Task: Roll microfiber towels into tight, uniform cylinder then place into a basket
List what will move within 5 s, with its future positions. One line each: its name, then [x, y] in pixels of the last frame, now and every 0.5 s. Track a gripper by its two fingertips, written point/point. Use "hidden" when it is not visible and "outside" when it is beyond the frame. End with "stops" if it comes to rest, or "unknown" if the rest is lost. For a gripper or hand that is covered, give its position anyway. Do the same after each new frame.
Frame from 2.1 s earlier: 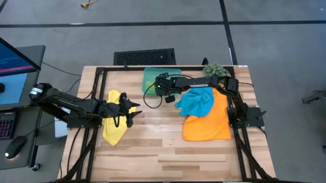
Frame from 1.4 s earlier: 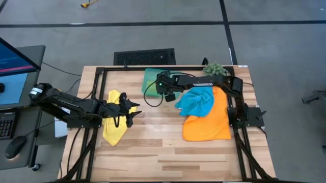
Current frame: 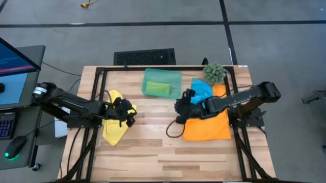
yellow microfiber towel: [117, 117] [118, 118] [124, 119] [135, 123] [137, 124] [138, 125] [144, 130] stops
robot's left gripper: [134, 108]/[137, 113] [131, 106]/[135, 109] [149, 115]/[152, 118] [162, 130]/[162, 134] [147, 108]/[150, 113] [149, 110]/[152, 114] [161, 124]/[162, 129] [152, 121]/[154, 127] [132, 141]/[132, 148] [123, 145]/[124, 152] [120, 144]/[120, 151]
robot's right gripper: [175, 103]/[176, 99] [175, 106]/[177, 101] [175, 101]/[177, 96] [175, 101]/[177, 96] [175, 101]/[177, 96] [175, 101]/[177, 96] [175, 101]/[177, 96] [176, 113]/[178, 108] [172, 131]/[173, 126] [165, 145]/[164, 139] [159, 145]/[158, 140]

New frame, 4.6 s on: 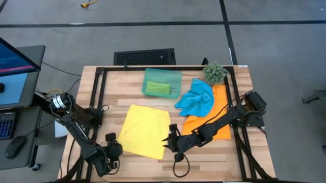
robot's left gripper: [122, 146]/[122, 153] [120, 143]/[121, 150] [123, 144]/[124, 149] [132, 147]/[132, 148] [131, 151]/[131, 151] [131, 151]/[131, 151] [132, 150]/[132, 150] [132, 150]/[132, 150] [131, 149]/[131, 150] [131, 156]/[131, 156] [128, 157]/[128, 157]
robot's right gripper: [163, 146]/[162, 141] [159, 146]/[158, 141] [161, 155]/[159, 150] [162, 157]/[160, 152] [167, 156]/[165, 149] [171, 158]/[169, 150] [172, 156]/[170, 148] [171, 149]/[171, 143] [171, 145]/[171, 145] [173, 151]/[173, 151] [174, 151]/[174, 151]

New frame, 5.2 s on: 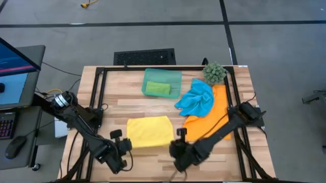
yellow microfiber towel: [150, 132] [149, 130] [149, 129] [149, 129] [149, 129] [149, 128] [149, 127] [147, 125] [142, 121] stops
robot's left gripper: [126, 148]/[126, 148] [127, 132]/[127, 132] [129, 127]/[129, 127] [129, 125]/[130, 127] [129, 122]/[130, 127] [134, 128]/[136, 132] [137, 129]/[138, 133] [133, 124]/[134, 128] [131, 116]/[133, 119] [137, 129]/[137, 134] [121, 128]/[121, 133]
robot's right gripper: [172, 142]/[172, 141] [167, 124]/[167, 123] [167, 122]/[167, 122] [167, 122]/[168, 121] [167, 121]/[168, 119] [168, 122]/[169, 117] [174, 125]/[175, 119] [171, 128]/[172, 123] [171, 127]/[172, 122] [167, 131]/[167, 125] [156, 138]/[156, 132]

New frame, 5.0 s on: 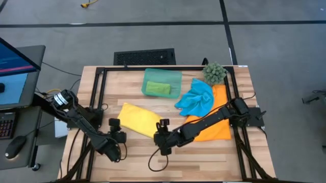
yellow microfiber towel: [141, 120] [141, 120] [141, 120] [141, 120] [141, 121] [142, 121] [143, 121] [144, 126] [145, 148] [146, 154] [148, 134]
robot's left gripper: [121, 128]/[121, 133] [120, 125]/[120, 129] [121, 123]/[121, 128] [120, 120]/[120, 125] [122, 118]/[121, 124] [123, 118]/[123, 123] [126, 121]/[126, 122] [124, 129]/[124, 129] [129, 146]/[129, 146] [125, 156]/[125, 156] [125, 136]/[125, 136]
robot's right gripper: [156, 138]/[156, 132] [155, 140]/[154, 134] [154, 140]/[153, 133] [154, 140]/[154, 132] [155, 139]/[155, 131] [155, 138]/[155, 133] [155, 138]/[155, 134] [158, 137]/[158, 136] [159, 148]/[159, 147] [163, 161]/[163, 160] [163, 143]/[163, 143]

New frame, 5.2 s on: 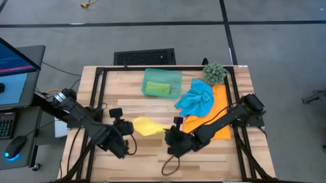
yellow microfiber towel: [149, 126] [150, 135] [151, 141] [152, 144] [153, 145] [153, 145] [153, 142] [153, 134] [153, 126] stops
robot's left gripper: [128, 122]/[128, 122] [128, 139]/[128, 139] [130, 144]/[130, 145] [128, 145]/[128, 151] [138, 137]/[138, 143] [142, 141]/[142, 145] [138, 143]/[138, 144] [139, 128]/[139, 128] [143, 114]/[143, 114] [156, 133]/[156, 133] [159, 137]/[159, 137]
robot's right gripper: [164, 130]/[164, 129] [167, 144]/[167, 143] [168, 149]/[168, 147] [170, 156]/[169, 148] [167, 145]/[167, 138] [167, 141]/[167, 138] stops

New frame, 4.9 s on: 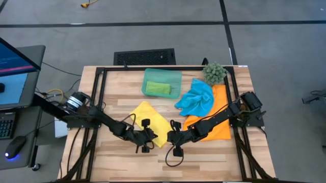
yellow microfiber towel: [152, 124] [152, 125] [143, 127] [139, 128] [139, 128] [139, 128] [139, 128] [138, 128] [138, 129] [138, 131] [139, 136]
robot's left gripper: [158, 136]/[158, 136] [156, 140]/[156, 140] [140, 143]/[140, 143] [136, 143]/[136, 143] [129, 147]/[129, 147] [129, 145]/[129, 149] [126, 144]/[125, 153] [129, 144]/[128, 152] [129, 145]/[128, 151] [131, 149]/[131, 150] [132, 160]/[132, 160]
robot's right gripper: [167, 141]/[167, 141] [168, 142]/[168, 141] [168, 142]/[168, 141] [167, 142]/[167, 141] [163, 150]/[162, 145] [153, 146]/[150, 137] [145, 152]/[142, 143] [146, 152]/[143, 144] [148, 152]/[145, 145] [147, 149]/[146, 147] [151, 151]/[151, 150]

